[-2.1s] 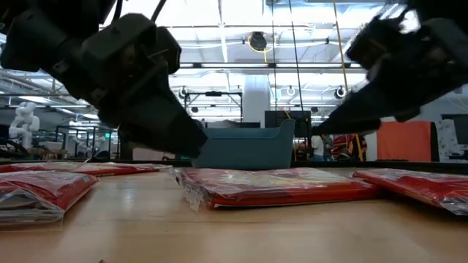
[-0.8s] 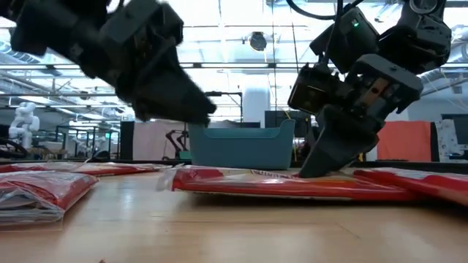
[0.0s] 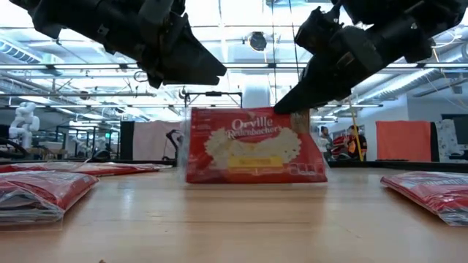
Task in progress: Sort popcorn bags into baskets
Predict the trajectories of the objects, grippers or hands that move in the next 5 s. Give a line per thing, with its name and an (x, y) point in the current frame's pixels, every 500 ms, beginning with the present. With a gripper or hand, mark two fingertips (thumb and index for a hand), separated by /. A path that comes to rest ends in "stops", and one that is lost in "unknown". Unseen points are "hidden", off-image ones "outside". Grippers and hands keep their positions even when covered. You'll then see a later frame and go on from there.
red popcorn bag: (254, 145) (251, 142) (249, 139) (246, 137) (246, 139) (248, 134) (261, 107) (273, 81) (253, 74) (235, 85) (230, 106)
robot's left gripper: (219, 80)/(225, 71) (209, 114)/(221, 109) (219, 138)/(227, 134) (225, 132)/(226, 132) (226, 133)/(227, 132) (226, 133)/(227, 133) (221, 128)/(228, 126) (197, 84)/(209, 78) (187, 103)/(196, 100) stops
robot's right gripper: (276, 110)/(276, 110) (273, 105)/(273, 105) (271, 101)/(271, 101) (272, 88)/(272, 91) (256, 77)/(253, 84) (263, 128)/(260, 129) (264, 125)/(263, 125) (285, 69)/(284, 70) (264, 52)/(263, 53) (241, 78)/(241, 79) (239, 104)/(239, 105)

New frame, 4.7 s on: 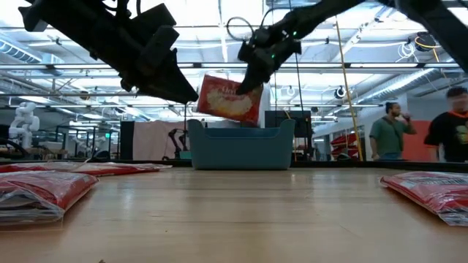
red popcorn bag: (230, 99) (230, 110) hidden hidden hidden hidden hidden hidden hidden hidden hidden
human hand: outside outside outside outside outside (423, 31)/(436, 23) (382, 37)/(393, 29) outside outside outside outside
robot's left gripper: (189, 101)/(198, 98) (189, 101)/(198, 98) (190, 101)/(199, 97) (190, 101)/(199, 98) (189, 102)/(198, 99) (190, 102)/(198, 99) (191, 103)/(200, 101) (191, 103)/(199, 101) (191, 104)/(199, 103) (159, 131)/(168, 131) (116, 150)/(122, 151)
robot's right gripper: (237, 93)/(237, 94) (240, 106)/(240, 107) (236, 117)/(236, 118) (237, 121)/(237, 122) (237, 137)/(237, 138) (239, 143)/(239, 143) (234, 143)/(234, 143) (239, 102)/(239, 102) (299, 74)/(299, 74) (333, 89)/(333, 89) (335, 110)/(335, 110)

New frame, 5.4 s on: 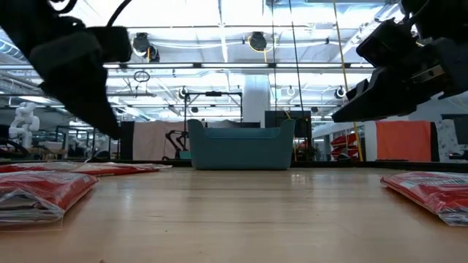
red popcorn bag: (439, 194) (439, 194) (430, 192) (421, 191) (396, 189) (349, 188) (309, 186) (300, 186) (271, 186) (265, 186) (275, 183)
robot's left gripper: (121, 137)/(122, 135) (171, 102)/(172, 98) (178, 104)/(179, 99) (184, 109)/(186, 105) (198, 96)/(202, 89) (202, 111)/(204, 106) (201, 114)/(203, 109) (205, 109)/(207, 105) (202, 89)/(199, 83) (189, 117)/(161, 125) (227, 166)/(214, 193)
robot's right gripper: (335, 117)/(335, 117) (436, 106)/(427, 109) outside outside (448, 180)/(446, 179) (384, 125)/(374, 123) (439, 180)/(393, 156) (398, 184)/(389, 181) (336, 135)/(336, 135) (359, 121)/(348, 123) (371, 120)/(344, 120)

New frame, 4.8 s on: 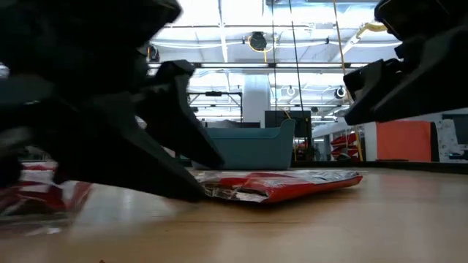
red popcorn bag: (266, 186) (289, 180) (284, 176) (273, 160) (271, 168) (272, 172) (273, 172) (271, 171) (268, 171) (266, 170) (263, 170)
red popcorn bag: (34, 199) (53, 195) (54, 194) (55, 193) (58, 194) stops
robot's left gripper: (219, 164)/(197, 193) (232, 168)/(225, 190) (236, 166)/(231, 187) (233, 141)/(230, 167) (237, 140)/(244, 159) (231, 152)/(231, 158) (227, 154)/(228, 169) (234, 155)/(233, 166) (250, 142)/(254, 153) (242, 157)/(244, 163) (226, 149)/(226, 149)
robot's right gripper: (374, 116)/(350, 120) (358, 150)/(327, 135) (328, 190)/(316, 175) (298, 138)/(298, 138) (270, 126)/(270, 126) (302, 121)/(300, 119) (302, 178)/(296, 165) (297, 183)/(297, 182) (282, 152)/(282, 152) (280, 150)/(280, 150) (304, 155)/(303, 150)

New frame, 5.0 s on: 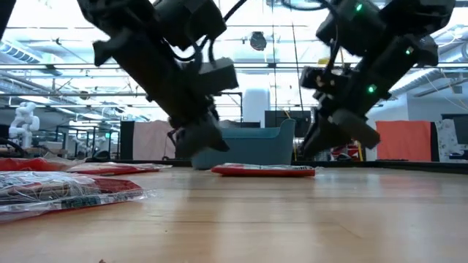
red popcorn bag: (263, 170) (259, 170) (255, 169) (256, 157) (260, 138) (264, 123) (271, 103) (284, 56) (293, 17) (289, 9) (287, 10)
robot's left gripper: (226, 149)/(226, 149) (198, 167)/(196, 176) (223, 161)/(211, 181) (217, 171)/(216, 172) (227, 122)/(227, 122) (228, 105)/(228, 104) (236, 91)/(236, 91) (253, 46)/(253, 45) (257, 6)/(257, 5) outside (257, 4)/outside
robot's right gripper: (304, 155)/(303, 150) (300, 162)/(301, 160) (297, 174)/(297, 174) (295, 168)/(295, 168) (294, 80)/(294, 79) (281, 36)/(282, 37) (302, 44)/(301, 43) (333, 66)/(330, 69) (329, 29)/(325, 38) outside outside

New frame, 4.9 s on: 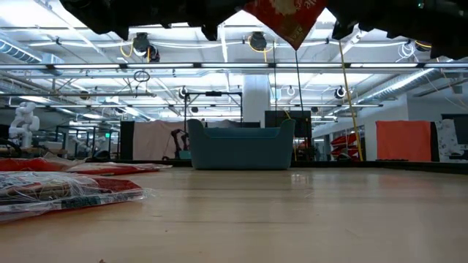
red popcorn bag: (287, 4) (287, 35) (295, 80) (302, 111) (287, 102) (277, 114) (275, 104) (271, 56) (268, 16) (270, 7) (273, 5)
robot's left gripper: outside (251, 34)/(257, 19) (242, 55)/(251, 42) (258, 34)/(266, 15) (268, 58)/(277, 43) (267, 83)/(268, 82) (269, 71)/(269, 70) (256, 32)/(256, 32) outside outside outside
robot's right gripper: outside (304, 22)/(304, 22) (309, 85)/(309, 85) (317, 95)/(317, 96) (296, 88)/(296, 89) (287, 104)/(287, 104) (302, 75)/(300, 79) (327, 85)/(323, 92) (311, 45)/(308, 55) (301, 30)/(297, 40) (300, 24)/(297, 34)

